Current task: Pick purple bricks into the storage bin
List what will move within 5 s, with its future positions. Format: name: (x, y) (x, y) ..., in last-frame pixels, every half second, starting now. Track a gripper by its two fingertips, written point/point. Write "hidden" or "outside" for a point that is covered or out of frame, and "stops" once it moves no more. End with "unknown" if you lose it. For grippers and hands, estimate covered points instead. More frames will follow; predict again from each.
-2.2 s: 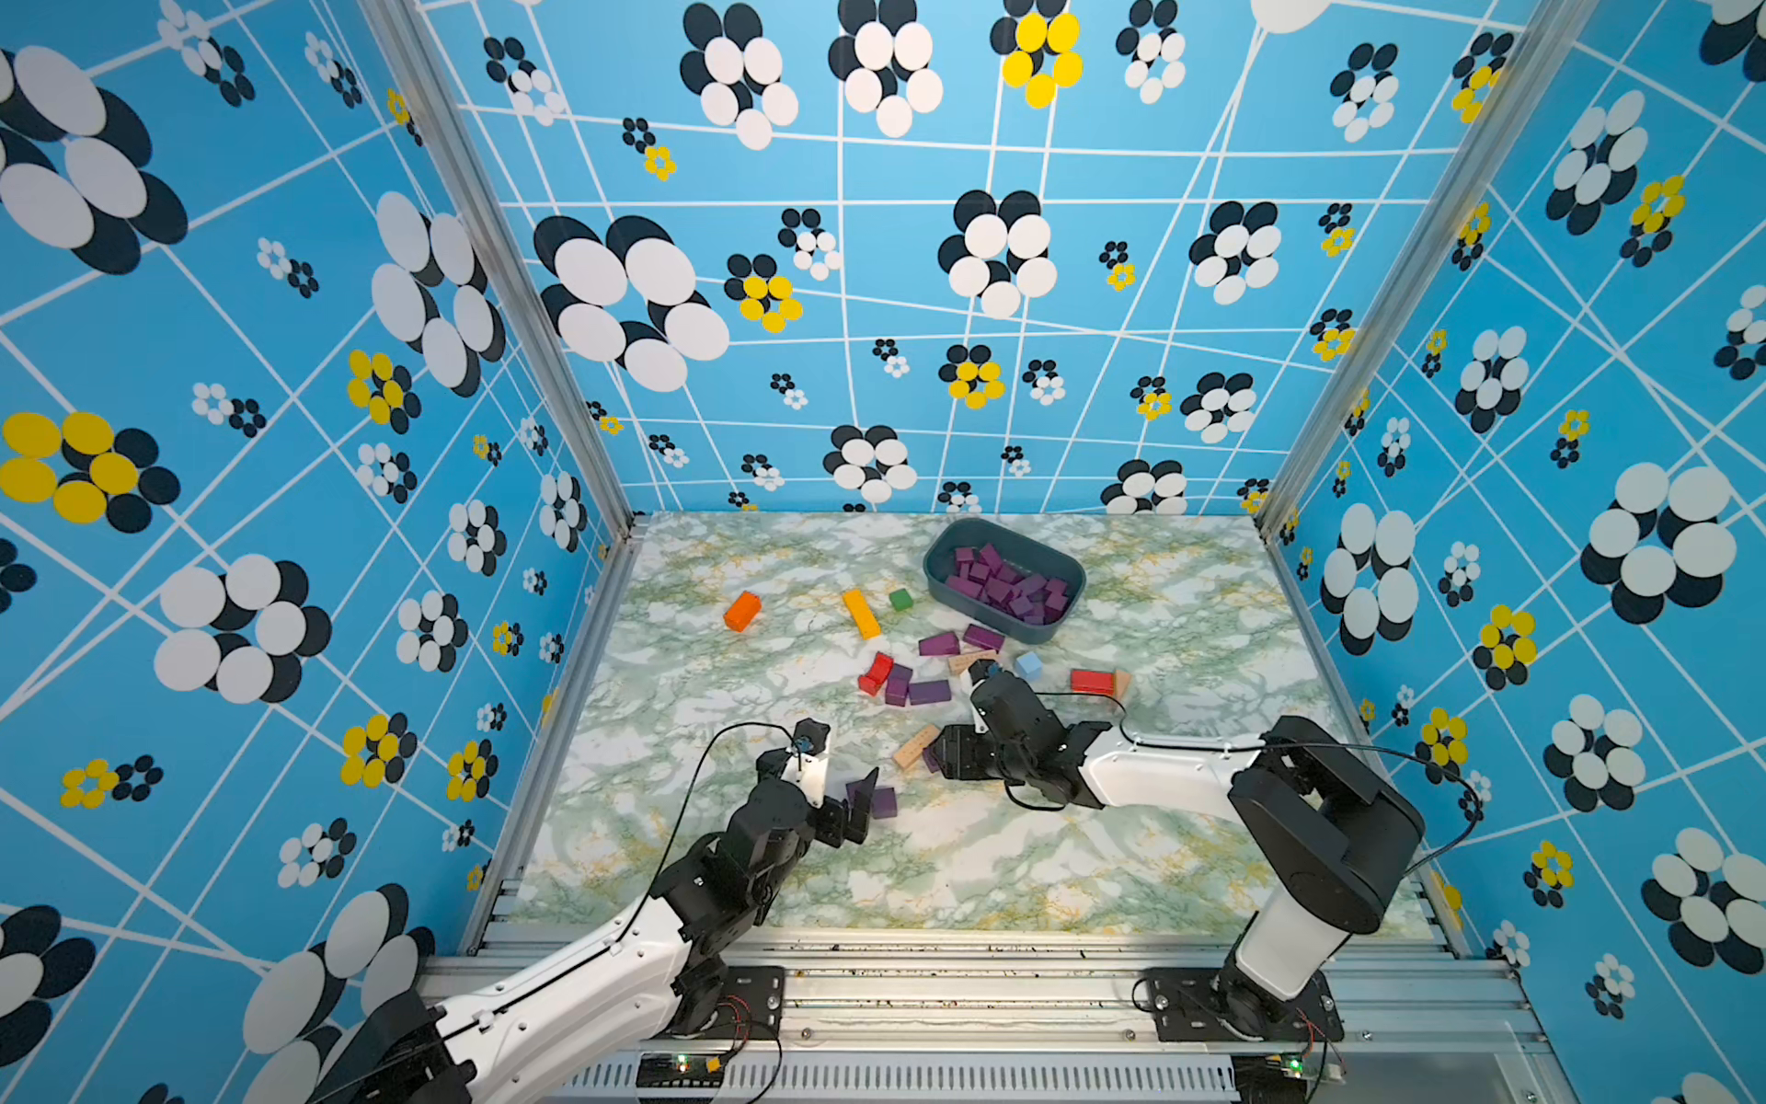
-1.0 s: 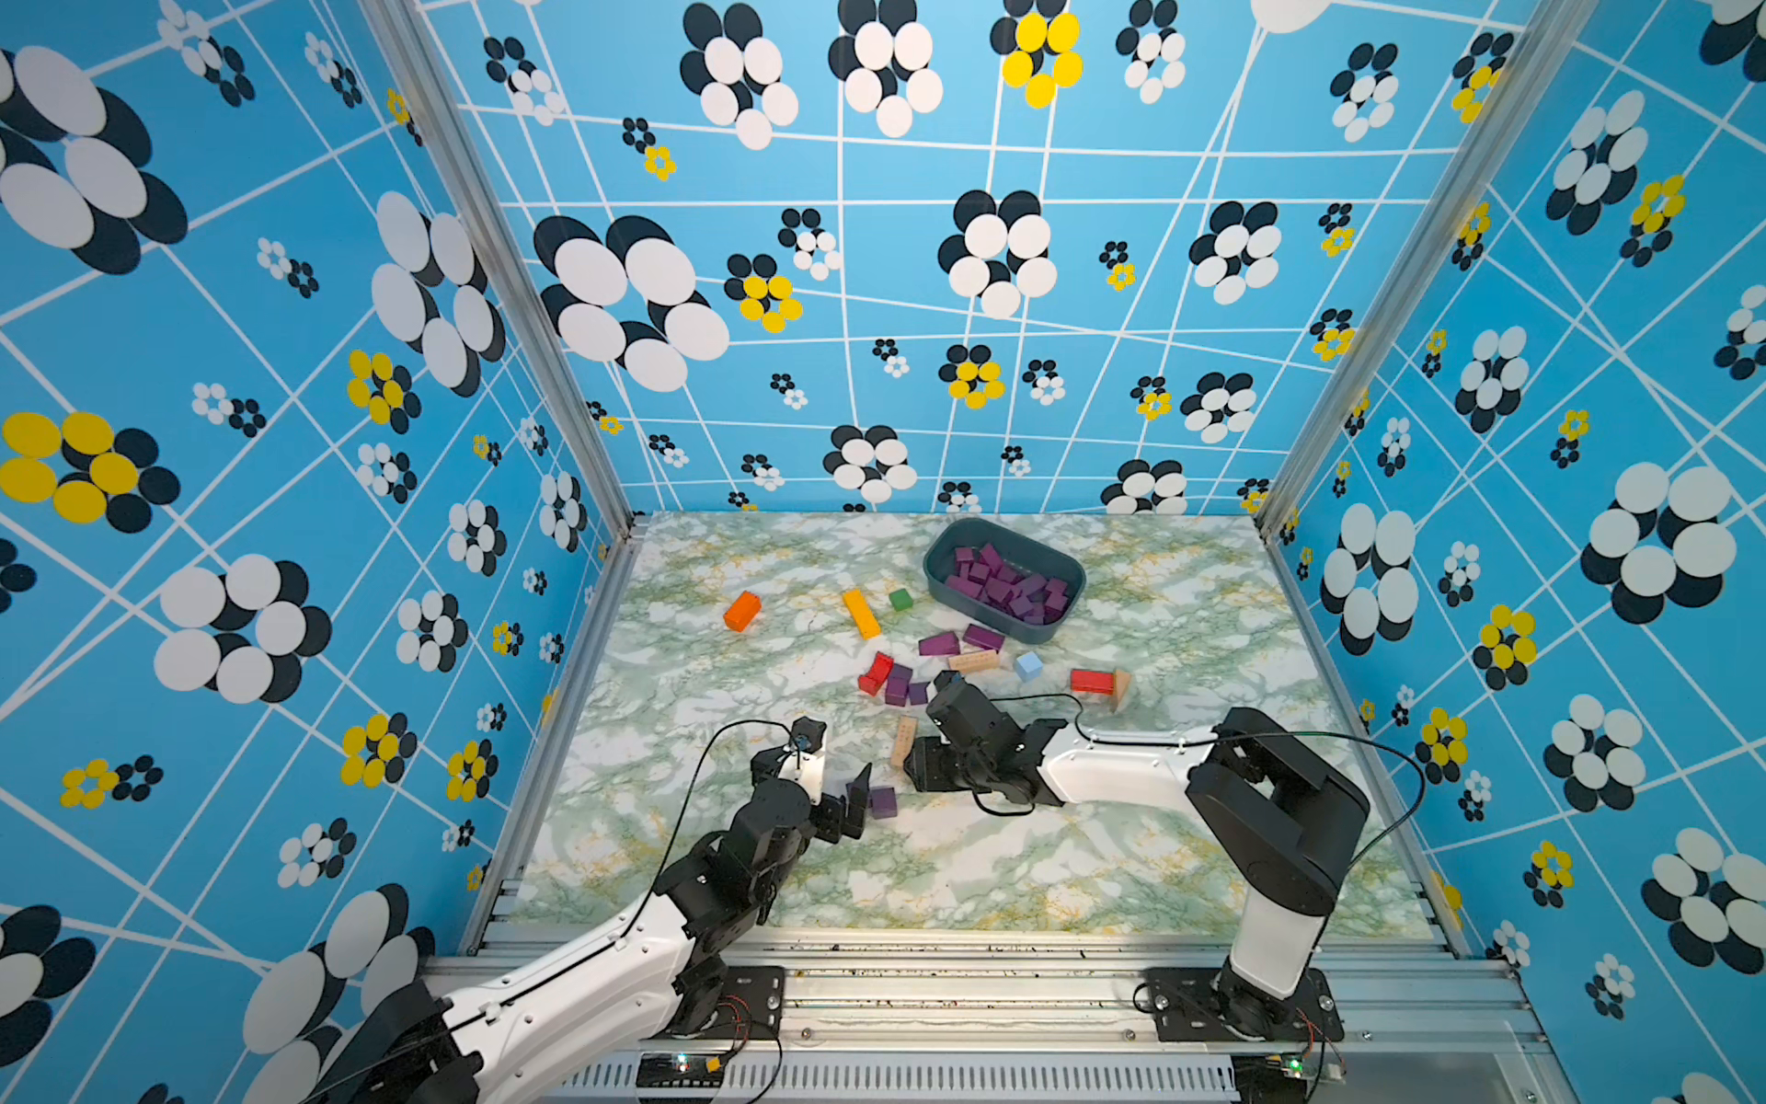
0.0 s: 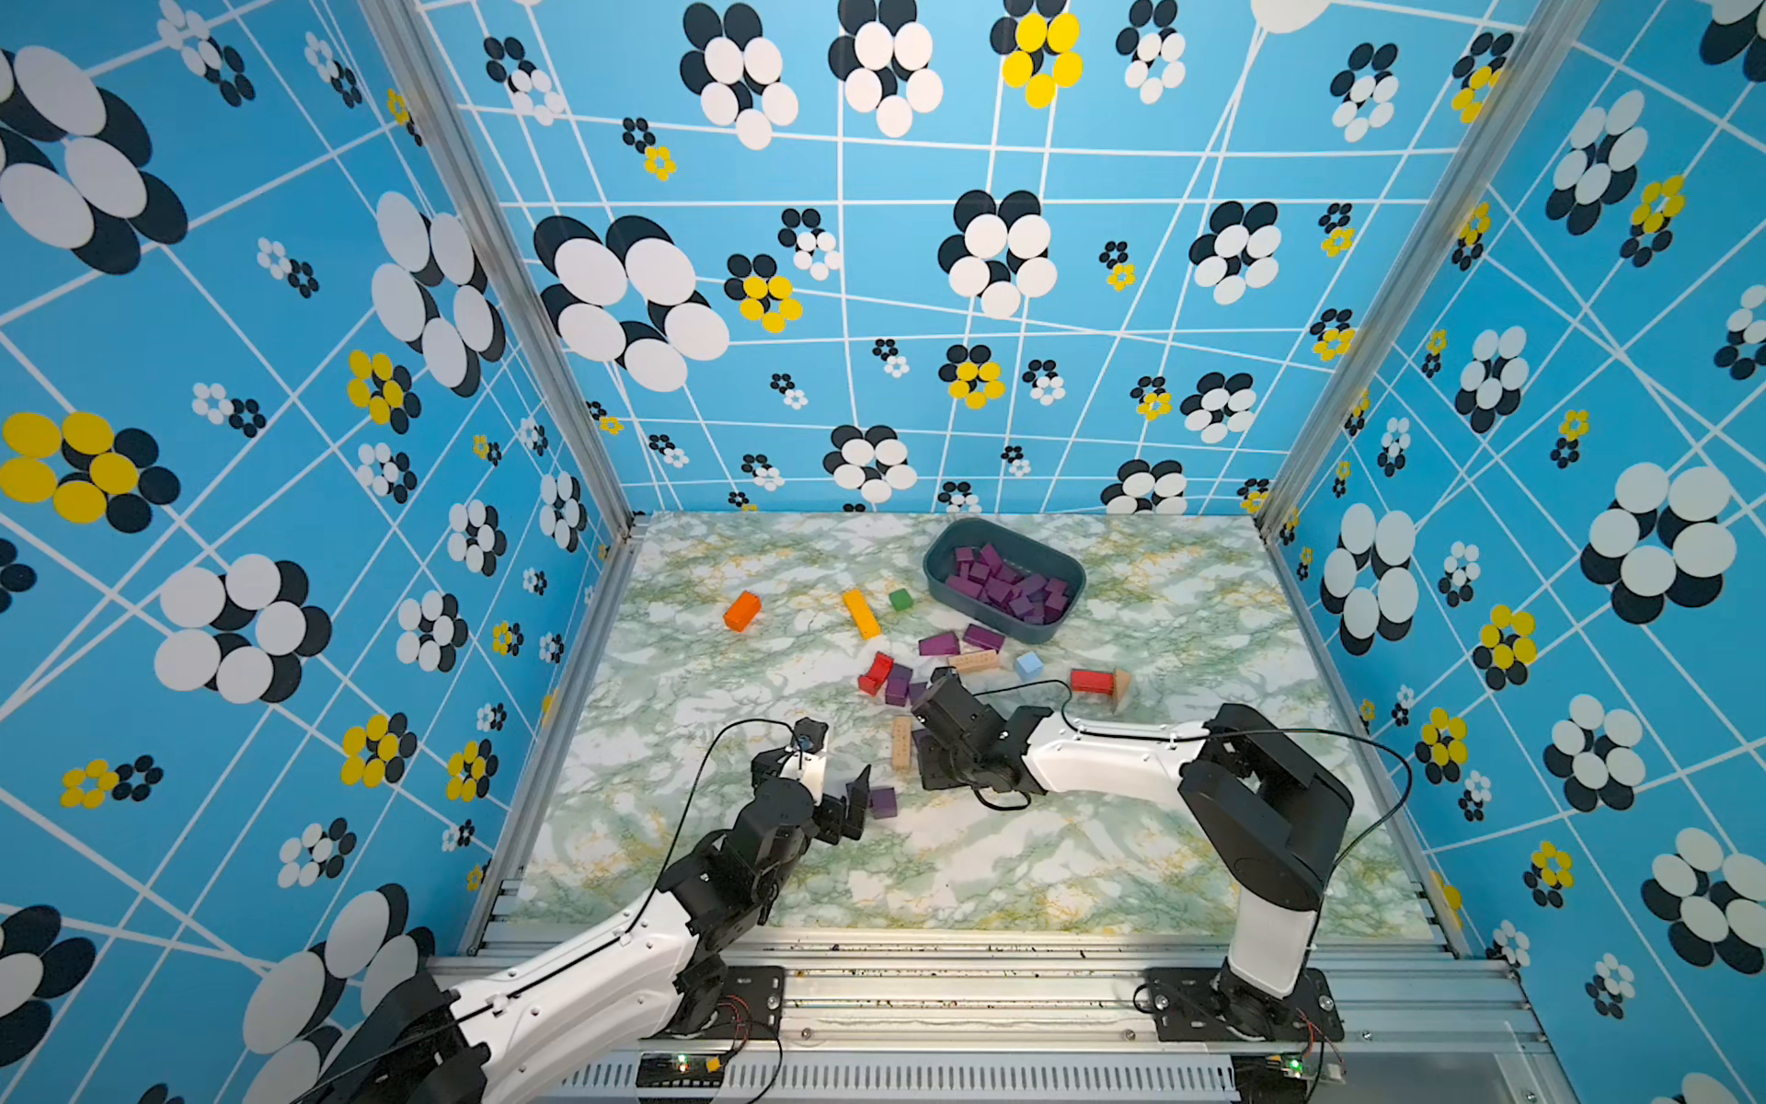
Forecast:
robot's left gripper: (800, 746)/(868, 769) (799, 748)/(867, 771) (799, 748)/(867, 771) (797, 749)/(865, 771) (796, 748)/(864, 770) (795, 750)/(863, 769) (794, 759)/(866, 767) (800, 787)/(872, 791) (822, 788)/(871, 792) (827, 784)/(872, 788) (839, 782)/(877, 785)
robot's right gripper: (923, 763)/(943, 760) (940, 721)/(959, 720) (1001, 595)/(1018, 600) (1007, 573)/(1036, 582) (1023, 604)/(1053, 613) (1017, 661)/(1044, 671) (1016, 697)/(1044, 704) stops

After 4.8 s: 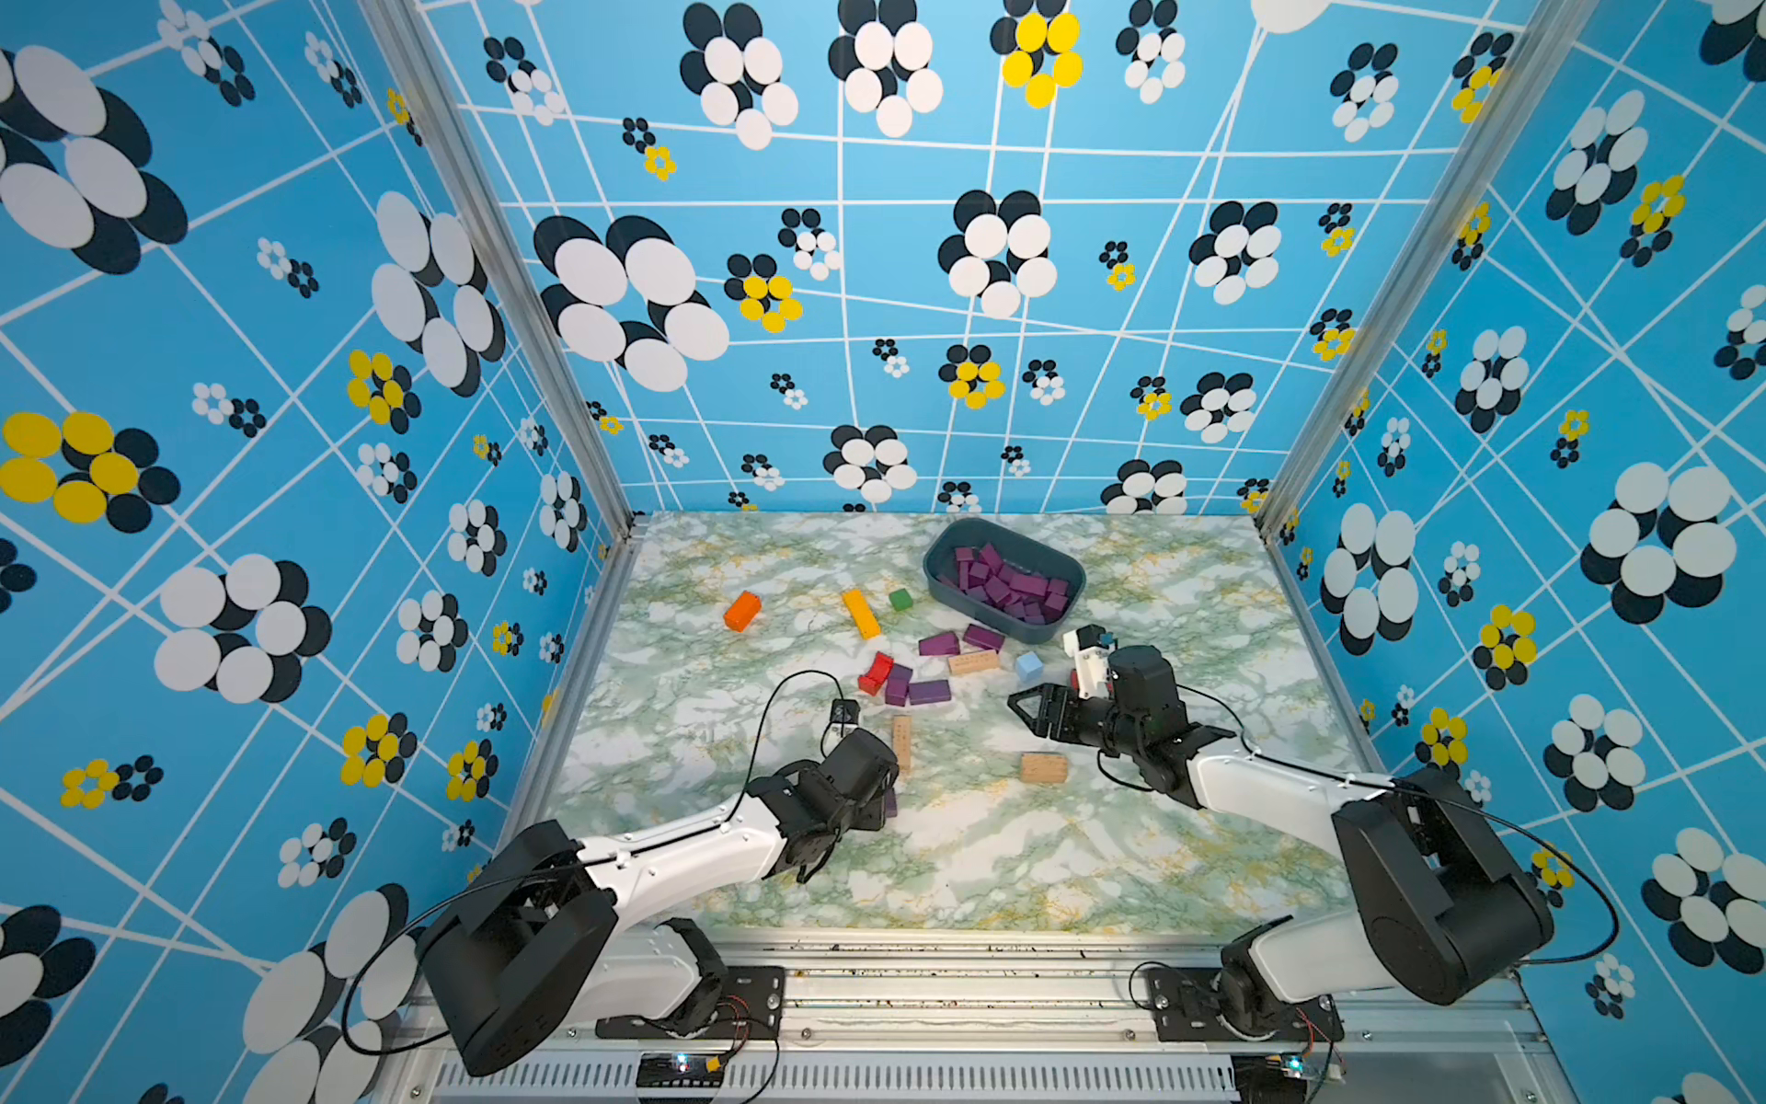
robot's left gripper: (836, 781)/(878, 785) (839, 783)/(873, 786) (844, 783)/(867, 785) (843, 751)/(865, 753) (875, 678)/(896, 681) (947, 583)/(967, 587) (974, 539)/(1014, 547) (933, 569)/(993, 585) (803, 648)/(877, 663) (779, 744)/(847, 763) (777, 735)/(845, 752)
robot's right gripper: (1010, 701)/(1039, 706) (1010, 701)/(1039, 707) (1010, 702)/(1039, 707) (1014, 707)/(1044, 713) (1022, 709)/(1052, 716) (1029, 708)/(1060, 716) (1034, 713)/(1066, 723) (1034, 712)/(1067, 722) (1001, 699)/(1040, 689) (949, 742)/(987, 726) (896, 770)/(937, 751)

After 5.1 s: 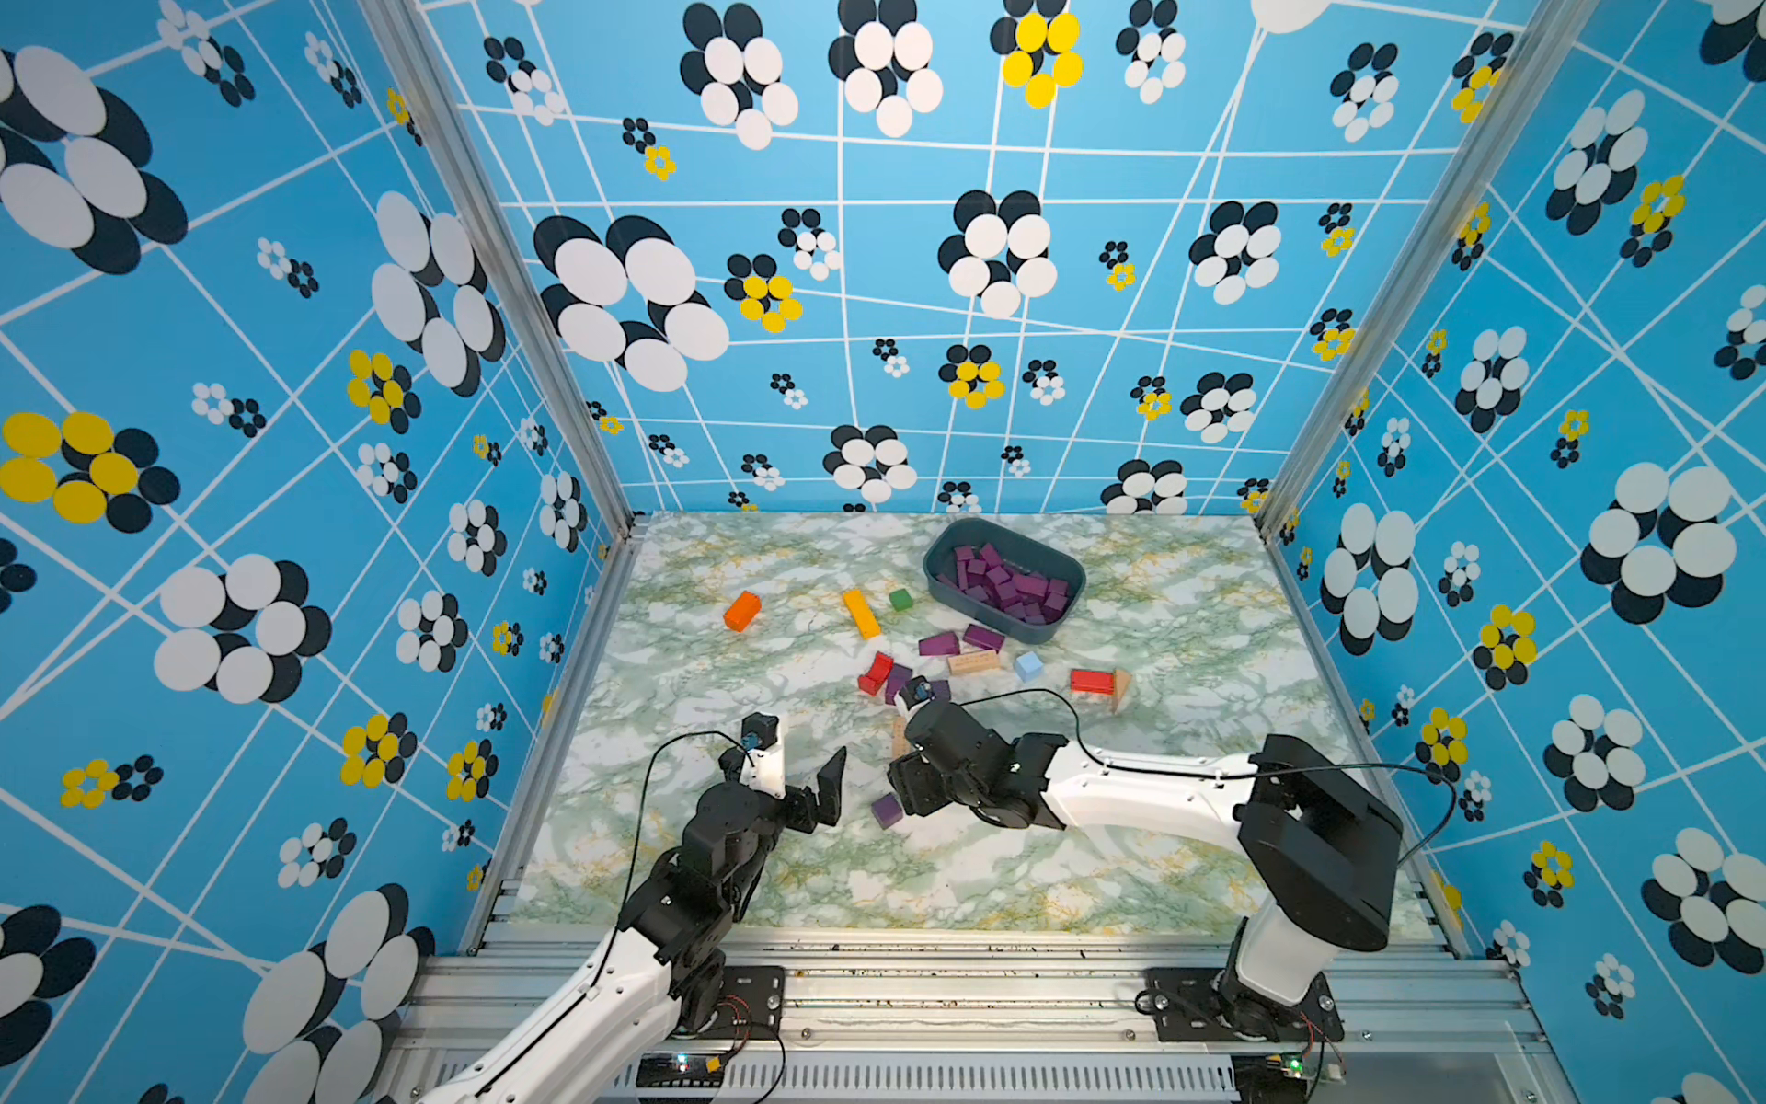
purple cube: (886, 809) hidden hidden hidden hidden hidden hidden hidden (1032, 593) stops
robot's left gripper: (775, 735)/(843, 751) (763, 736)/(832, 747) (757, 736)/(827, 745) (754, 738)/(824, 745) (779, 738)/(844, 754) (778, 739)/(843, 754) (777, 741)/(842, 755) (777, 741)/(843, 755) (790, 722)/(855, 726) (840, 693)/(903, 697) (879, 683)/(919, 691)
robot's right gripper: (891, 776)/(931, 756) (875, 806)/(914, 785) (879, 813)/(907, 798) (895, 790)/(914, 782) (949, 644)/(968, 645) (995, 556)/(1012, 561) (1001, 556)/(1038, 565) (1015, 592)/(1067, 599) (1035, 658)/(1088, 655) (1025, 701)/(1066, 699) (1016, 701)/(1051, 697)

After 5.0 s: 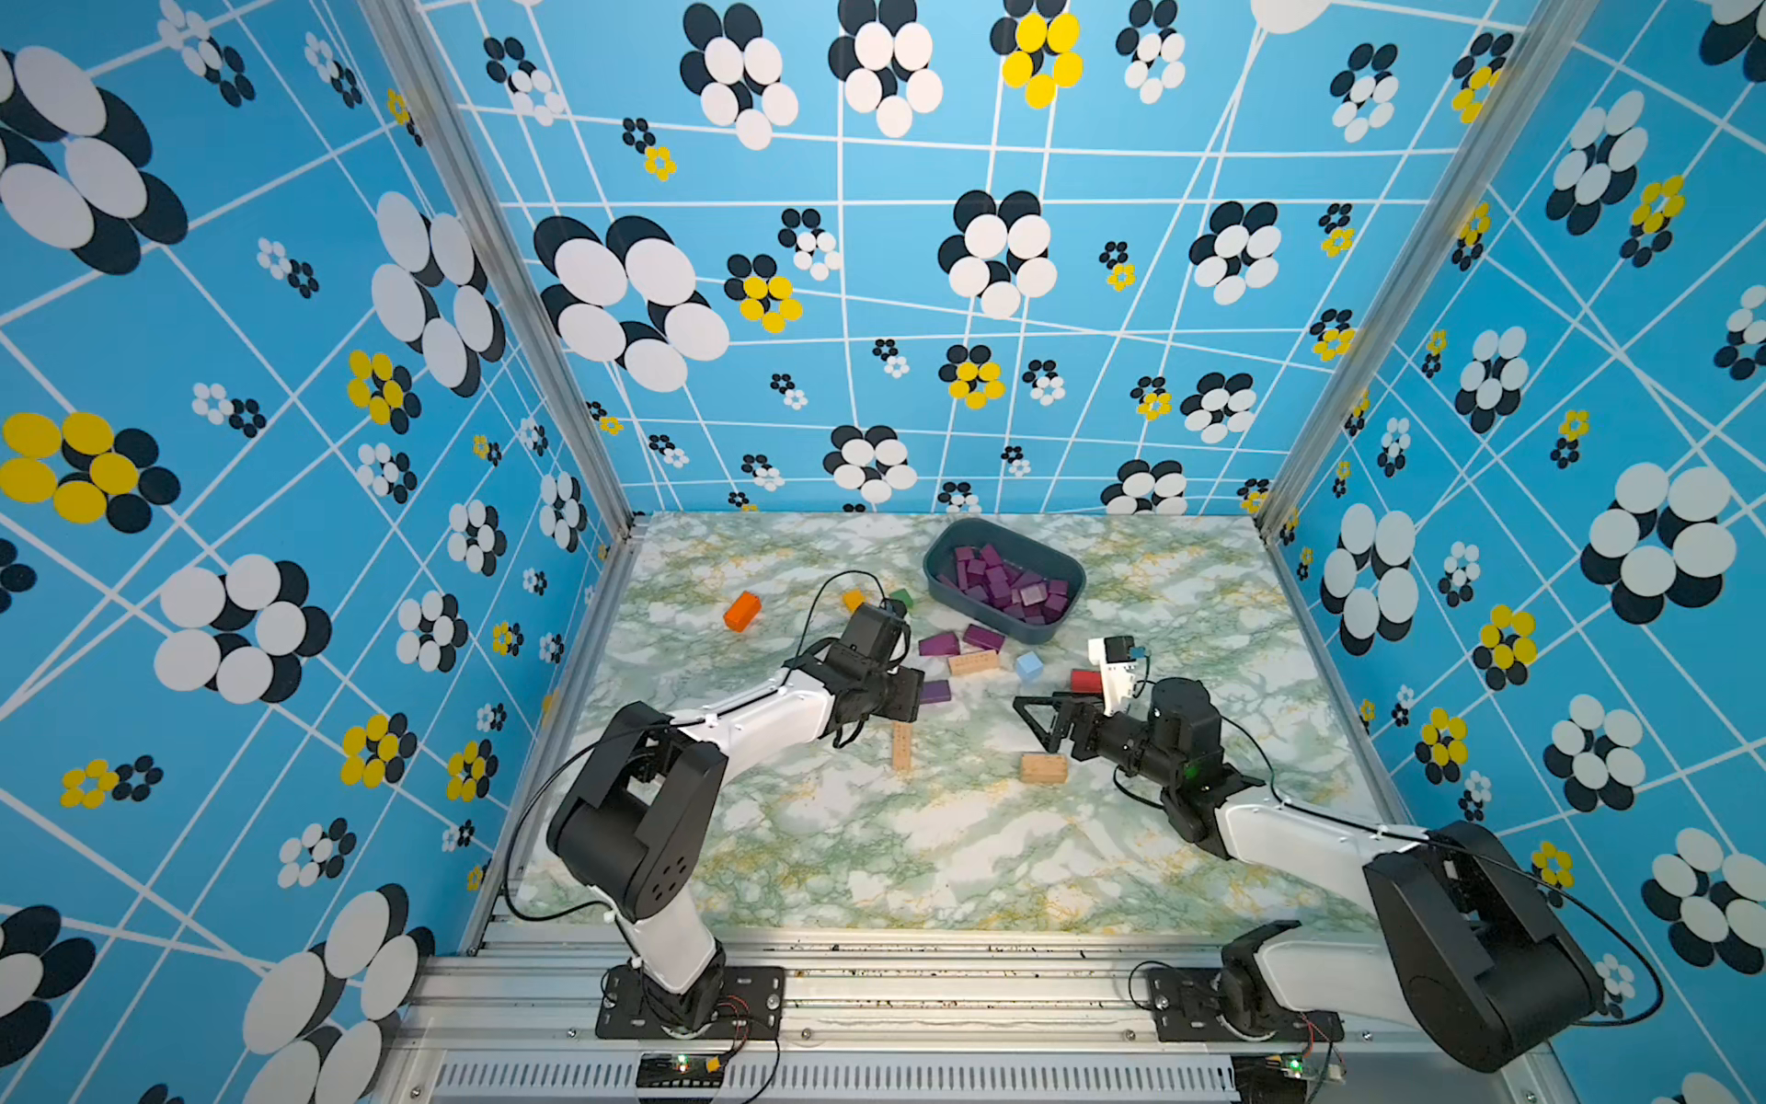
robot's left gripper: (881, 684)/(921, 693) (880, 689)/(912, 699) (886, 678)/(912, 687) (880, 678)/(906, 687) (881, 682)/(903, 689) (884, 666)/(904, 673) (937, 570)/(958, 575) (987, 531)/(1006, 537) (980, 532)/(1026, 547) (944, 549)/(999, 572) (859, 635)/(922, 655)
robot's right gripper: (1016, 702)/(1052, 697) (1016, 702)/(1053, 700) (1016, 704)/(1053, 703) (1016, 705)/(1054, 705) (1016, 707)/(1055, 708) (1016, 707)/(1055, 708) (1031, 701)/(1073, 707) (1048, 703)/(1095, 716) (1051, 707)/(1098, 723) (1055, 714)/(1103, 732) (1039, 707)/(1093, 707)

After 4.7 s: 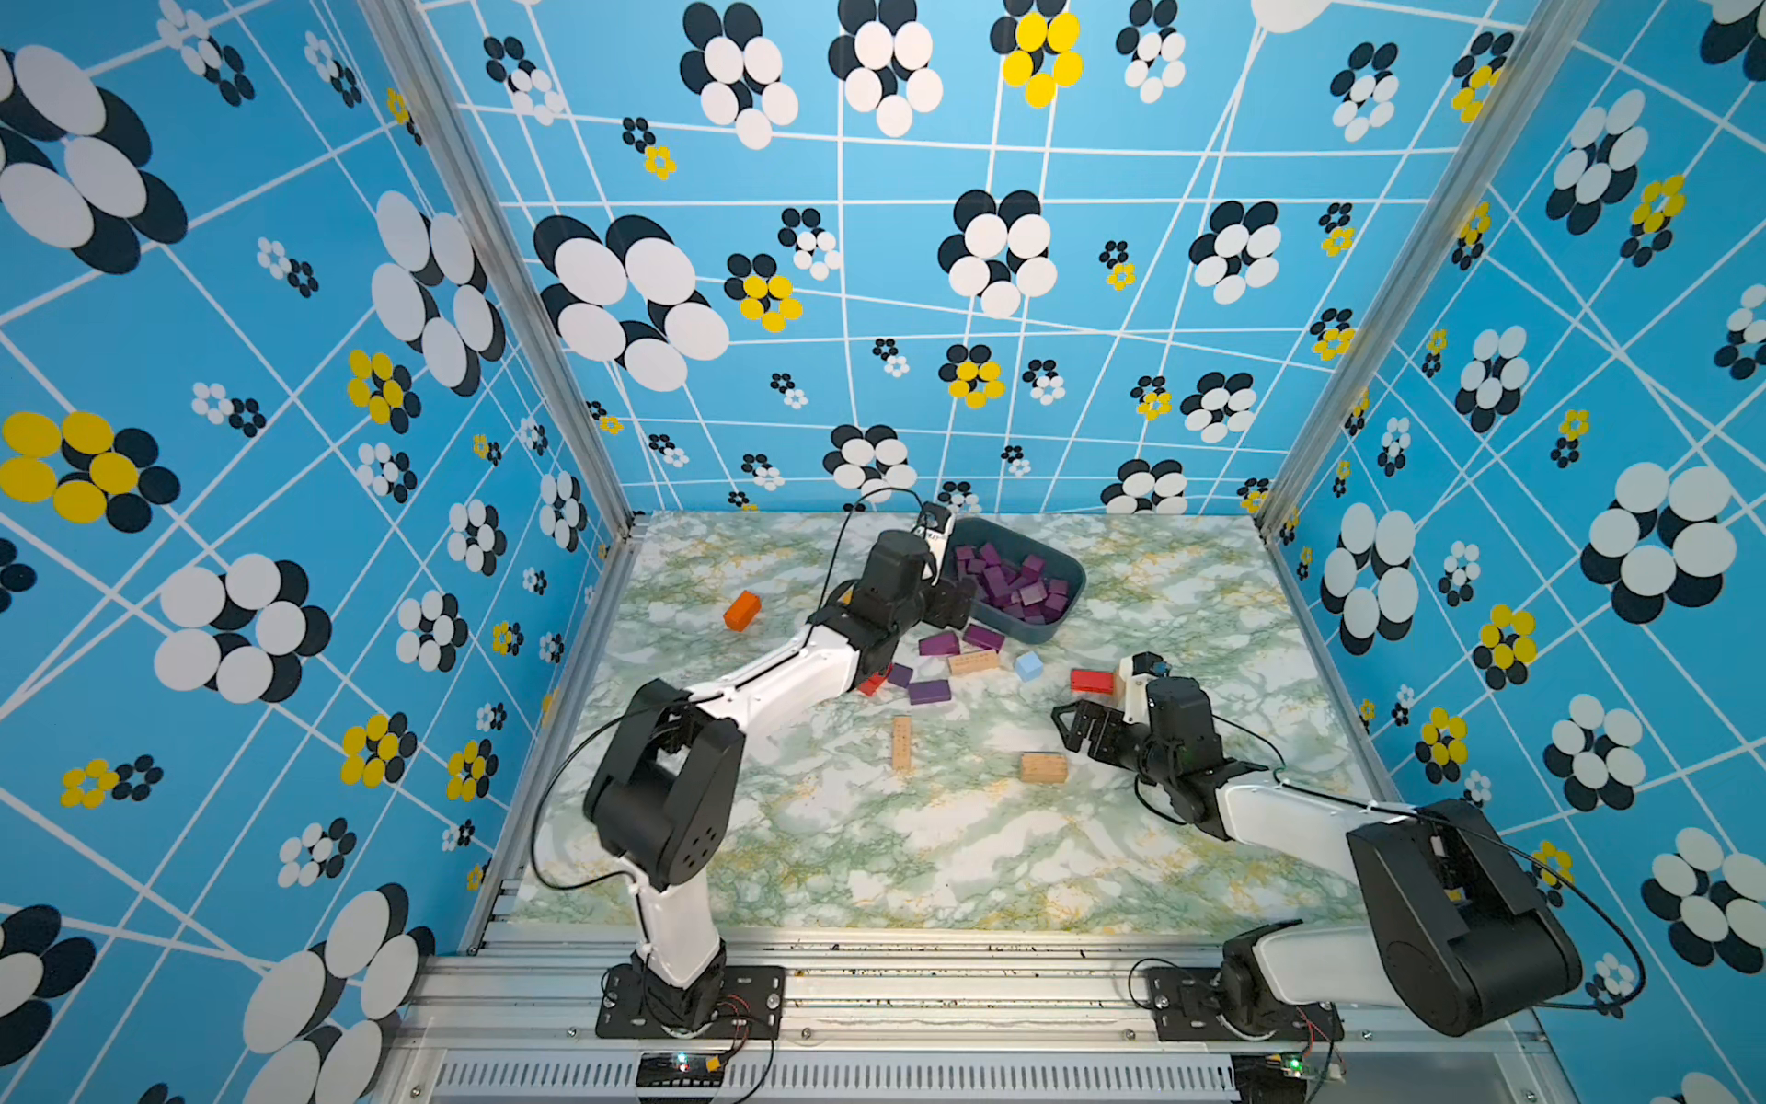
long purple brick: (930, 690) (930, 690) (930, 690) (930, 690) (930, 690) (930, 690) (930, 690) (939, 673) (994, 580) (1019, 549) (1011, 570)
robot's left gripper: (913, 558)/(972, 581) (834, 671)/(898, 691) (822, 709)/(886, 732) (834, 712)/(894, 736) (827, 703)/(889, 726) (824, 706)/(887, 729) (819, 709)/(882, 729) (816, 710)/(880, 728) (815, 710)/(879, 728) (819, 716)/(882, 734) (828, 703)/(892, 722)
robot's right gripper: (1055, 713)/(1105, 729) (1012, 684)/(1069, 669) (957, 697)/(991, 662) (940, 689)/(965, 652) (928, 702)/(948, 664) (923, 707)/(939, 676) (926, 704)/(934, 688) (923, 698)/(933, 685) (982, 581)/(996, 577) (1001, 542)/(1043, 541) (1037, 599)/(1091, 600)

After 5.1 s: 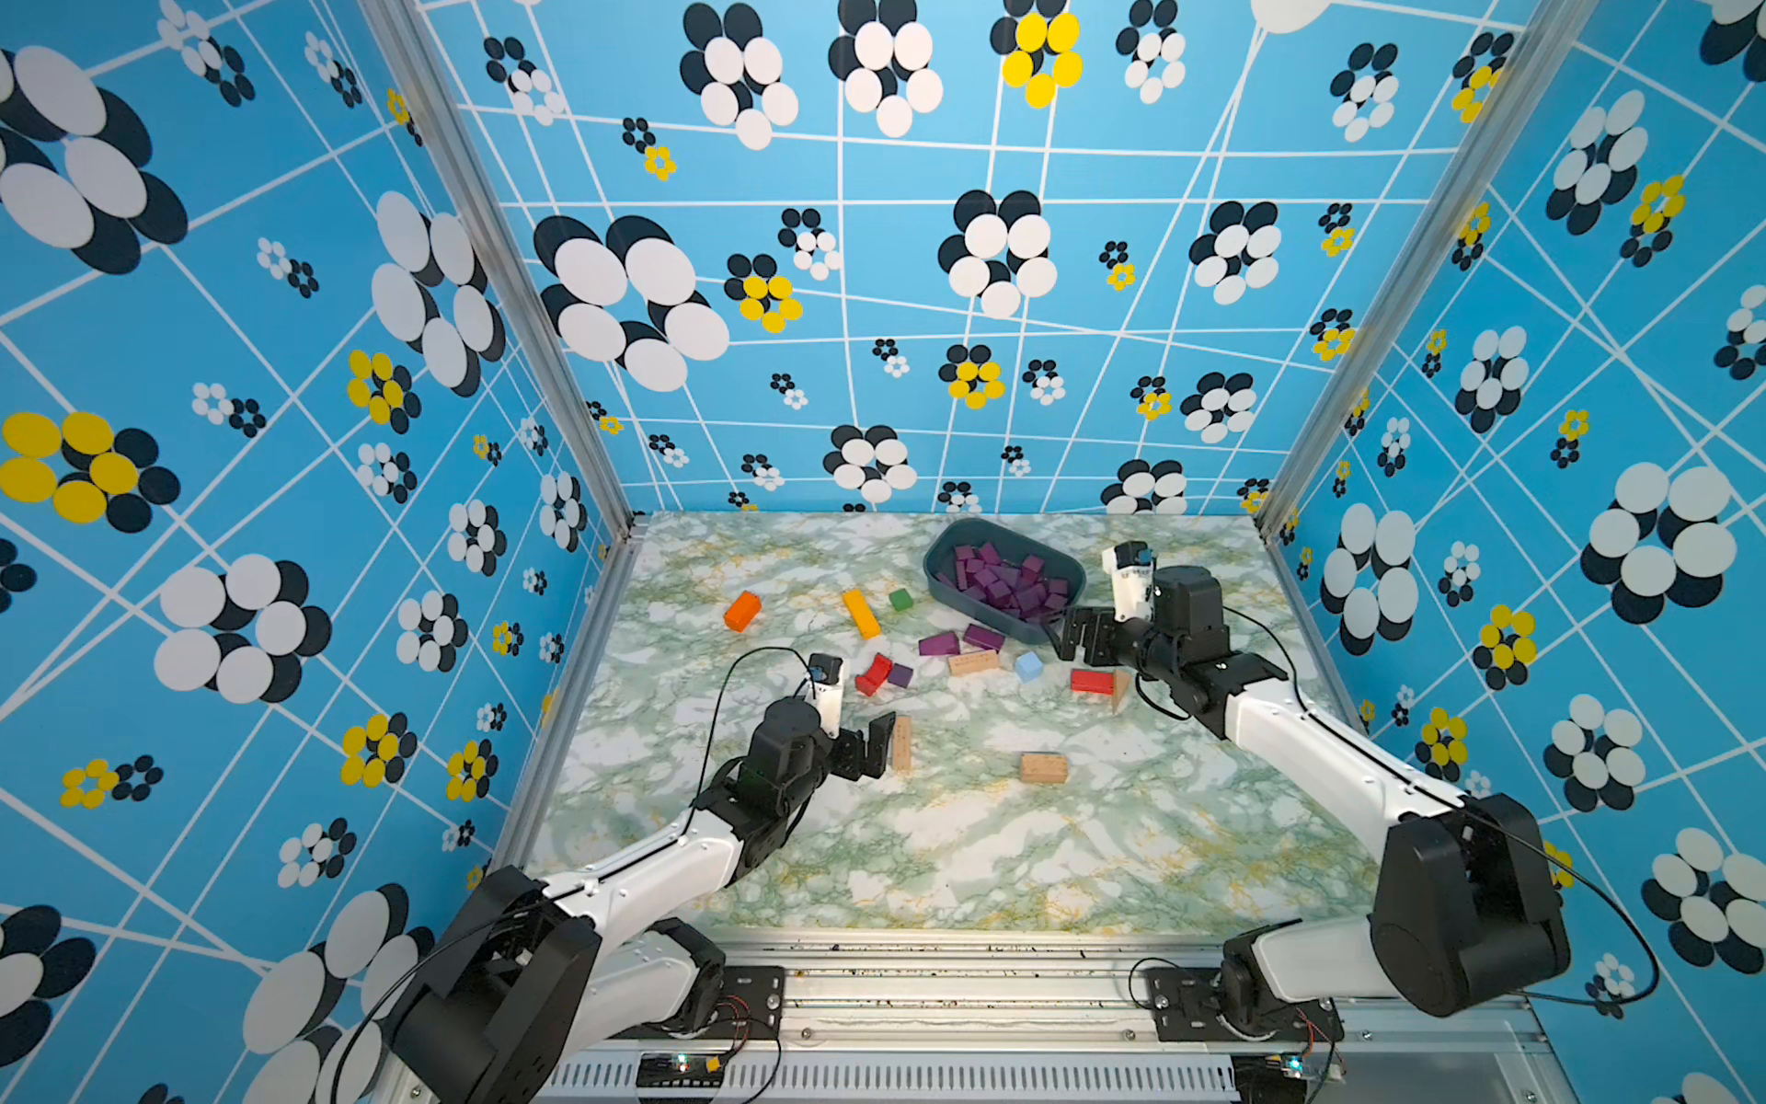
robot's left gripper: (829, 698)/(892, 716) (857, 680)/(909, 693) (879, 674)/(915, 683) (881, 673)/(917, 684) (886, 661)/(920, 671) (870, 648)/(902, 657) (901, 653)/(933, 664) (893, 672)/(927, 682) (880, 675)/(915, 685) (883, 670)/(917, 681) (900, 666)/(917, 674)
robot's right gripper: (1042, 620)/(1096, 620) (1046, 711)/(1092, 707) stops

